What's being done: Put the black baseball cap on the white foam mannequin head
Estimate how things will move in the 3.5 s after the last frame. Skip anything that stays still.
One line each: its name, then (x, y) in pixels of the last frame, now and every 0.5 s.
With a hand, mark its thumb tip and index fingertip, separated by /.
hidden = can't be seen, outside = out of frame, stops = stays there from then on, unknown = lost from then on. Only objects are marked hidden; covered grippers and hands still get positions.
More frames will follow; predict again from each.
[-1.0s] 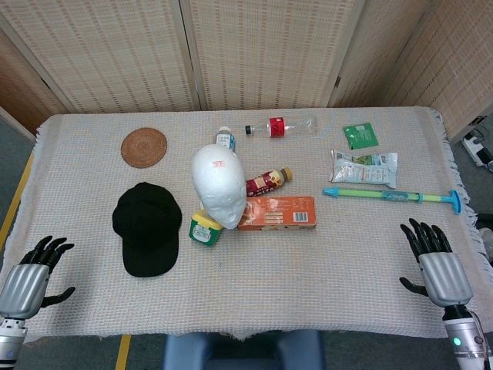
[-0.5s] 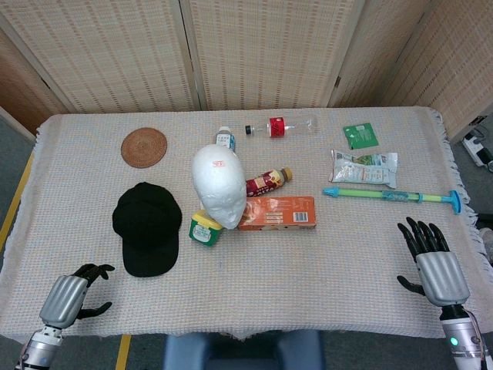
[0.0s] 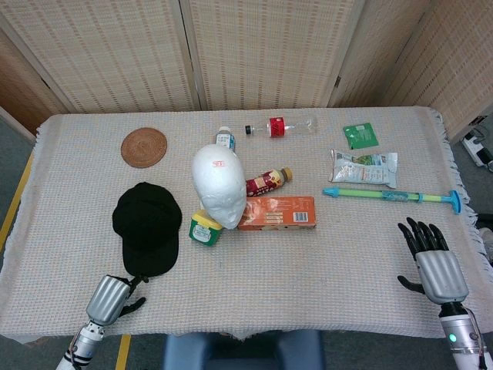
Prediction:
black baseball cap: (147, 227) (147, 227) (147, 227) (143, 219) (134, 182) (154, 142) (211, 164) (218, 192)
left robot hand: (145, 298)/(147, 281) (153, 282)/(155, 268) (151, 273)/(152, 261) (140, 258)/(140, 248) (127, 216)/(123, 210) (148, 181)/(145, 174) (202, 207)/(208, 201) (214, 237)/(220, 231)
right robot hand: (398, 277)/(399, 224) (399, 279)/(398, 226) (398, 282)/(398, 227) (396, 286)/(393, 232) (394, 291)/(388, 237) (392, 293)/(386, 239) (396, 290)/(393, 234) (398, 290)/(395, 234)

